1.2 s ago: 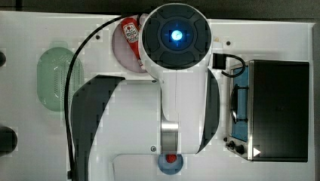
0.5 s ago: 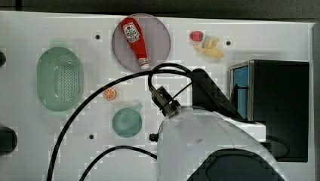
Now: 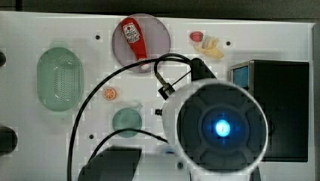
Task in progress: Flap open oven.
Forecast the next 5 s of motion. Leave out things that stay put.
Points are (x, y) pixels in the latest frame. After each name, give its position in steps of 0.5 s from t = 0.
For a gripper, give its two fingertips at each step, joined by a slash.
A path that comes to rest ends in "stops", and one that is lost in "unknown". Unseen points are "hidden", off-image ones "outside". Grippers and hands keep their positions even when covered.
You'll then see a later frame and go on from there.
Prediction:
blue oven door with black handle: (240, 103) (240, 103) (240, 103) (240, 103) (240, 103) (240, 103) (240, 103) (239, 103) (234, 103) (221, 102) (213, 102)
gripper: (184, 117)/(176, 106) (190, 123)/(183, 114) (210, 118)/(201, 112) (248, 111)/(238, 108) (258, 116)/(249, 114) (252, 112)/(243, 111) (247, 110)/(239, 109) (244, 108)/(236, 107) (226, 103)/(218, 103) (205, 101)/(198, 102) (196, 104)/(191, 105)

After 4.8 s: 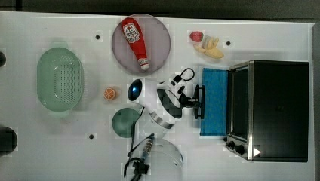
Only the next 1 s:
gripper: (198, 105)/(193, 105) (193, 104)/(188, 105) (193, 101)/(187, 101)

